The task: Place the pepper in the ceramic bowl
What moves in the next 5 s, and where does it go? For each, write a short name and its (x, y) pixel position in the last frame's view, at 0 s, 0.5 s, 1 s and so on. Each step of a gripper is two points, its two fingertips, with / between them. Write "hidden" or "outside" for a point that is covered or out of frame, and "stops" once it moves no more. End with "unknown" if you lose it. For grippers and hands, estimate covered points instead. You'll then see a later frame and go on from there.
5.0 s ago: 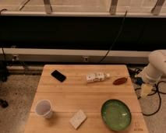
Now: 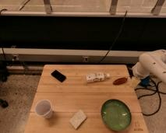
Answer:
robot's right gripper: (131, 87)/(132, 71) (129, 87)/(131, 70) (127, 86)/(130, 70) (126, 86)/(128, 70) (124, 86)/(127, 71) (123, 87)/(126, 71) (123, 87)/(125, 72) (122, 88)/(124, 73) (121, 89)/(123, 74) (121, 89)/(122, 74) (120, 90)/(122, 75)

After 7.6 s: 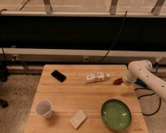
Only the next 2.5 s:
robot's right gripper: (120, 93)/(122, 78) (120, 93)/(122, 79) (121, 91)/(122, 78) (122, 89)/(122, 76) (123, 89)/(123, 76) (122, 87)/(122, 81)

